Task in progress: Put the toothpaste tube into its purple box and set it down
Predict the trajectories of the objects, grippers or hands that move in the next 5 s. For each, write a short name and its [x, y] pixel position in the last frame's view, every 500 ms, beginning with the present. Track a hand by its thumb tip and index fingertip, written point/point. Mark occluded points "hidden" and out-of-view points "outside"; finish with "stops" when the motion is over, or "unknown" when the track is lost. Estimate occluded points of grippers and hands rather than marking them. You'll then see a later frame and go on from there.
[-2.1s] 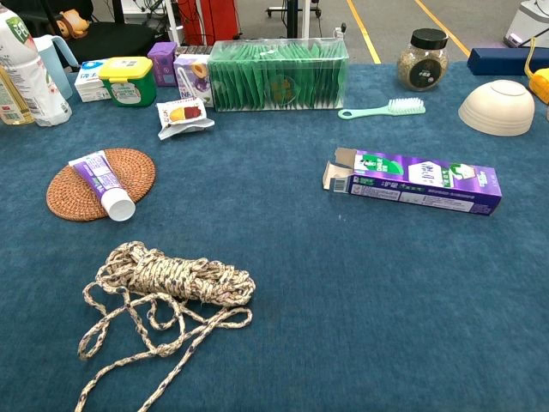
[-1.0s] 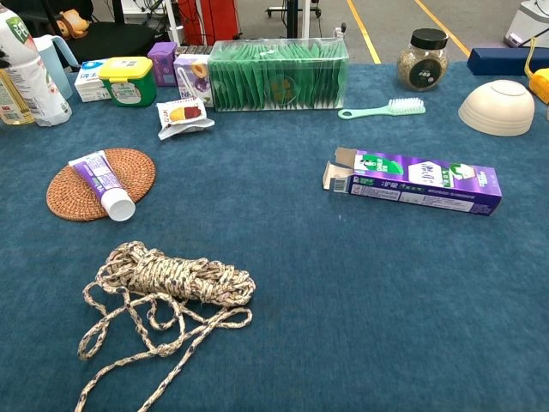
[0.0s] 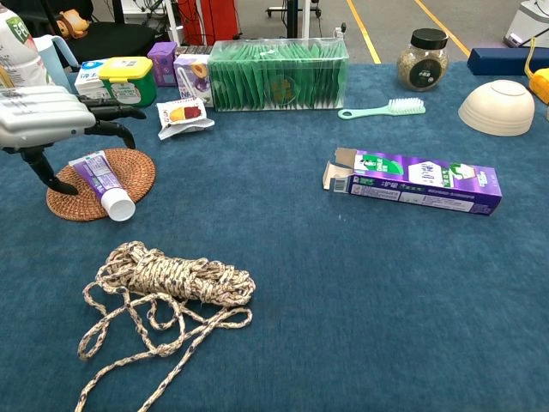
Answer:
purple toothpaste tube with white cap: [103, 185] [103, 185] [104, 183] [102, 176] [87, 153] [52, 108] [35, 91] [26, 83] [21, 80] [15, 77] [15, 81]
left robot hand: [77, 192]/[134, 148] [90, 191]/[118, 169] [93, 187]/[112, 170] [92, 181]/[103, 163] [77, 161]/[84, 142] [44, 118]/[49, 98] [27, 101]/[32, 81] [18, 93]/[22, 72] [11, 90]/[15, 69] [5, 87]/[9, 67] [5, 91]/[9, 70]
right robot hand: outside outside outside outside outside [547, 193]/[516, 106] [491, 210]/[459, 128] [444, 215]/[421, 143] [457, 208]/[442, 143] [446, 209]/[435, 154] [436, 205]/[432, 154]

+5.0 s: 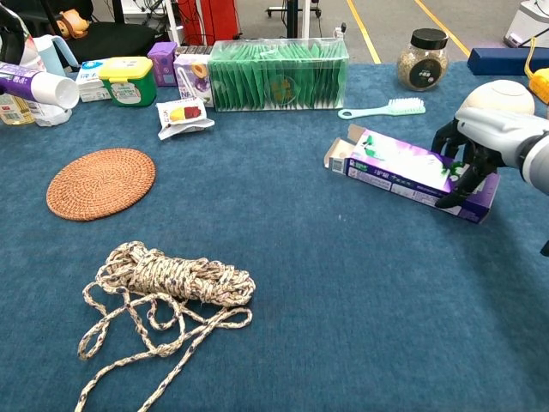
purple toothpaste tube with white cap: [15, 81] [20, 82] [78, 97] [124, 113] [141, 124] [149, 129] [158, 130] [168, 132] [178, 135] [181, 133] [183, 130]
purple toothpaste box: [417, 173] [396, 148] [353, 163] [326, 180] [308, 178] [296, 177] [289, 174] [284, 172] [280, 170] [276, 169] [282, 162]
left robot hand: [5, 91]/[9, 70] [9, 91]/[13, 70] [65, 106]/[72, 85] [110, 121]/[116, 101] [128, 133]/[134, 112] [139, 138]/[144, 118] [149, 140]/[153, 119] [158, 144]/[162, 121] [166, 148]/[172, 125] [170, 149]/[179, 124] [165, 137]/[204, 77]
right robot hand: [436, 205]/[432, 154] [427, 184]/[411, 125] [390, 196]/[366, 138] [362, 210]/[342, 154] [344, 210]/[327, 152] [333, 210]/[318, 151] [325, 207]/[312, 148] [319, 205]/[308, 146] [314, 205]/[305, 145] [310, 204]/[302, 146] [315, 198]/[308, 139]

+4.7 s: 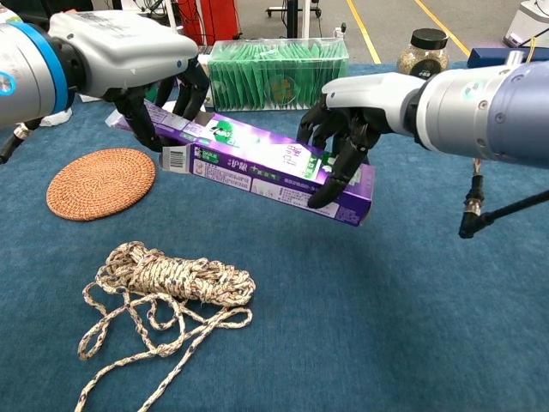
purple toothpaste tube with white cap: [182, 131] [184, 130] [194, 94] [166, 36] hidden hidden hidden hidden hidden hidden hidden
purple toothpaste box: [274, 168] [287, 157] [292, 137] [279, 105] [276, 70] [282, 84] [336, 121] [386, 152] [411, 158] [417, 160] [417, 160]
left robot hand: [170, 148]/[181, 123] [161, 130]/[220, 47] [116, 68]/[163, 0] [63, 31]/[103, 0] [47, 14]/[81, 0] [33, 13]/[64, 0] outside outside outside outside outside
right robot hand: [309, 204]/[300, 146] [319, 193]/[314, 135] [323, 176]/[321, 118] [313, 153]/[315, 92] [309, 126]/[317, 64] [316, 136]/[323, 71] [369, 159]/[359, 102] [417, 177]/[395, 129] [438, 179]/[410, 130] [462, 167]/[420, 104] [541, 123]/[498, 34]

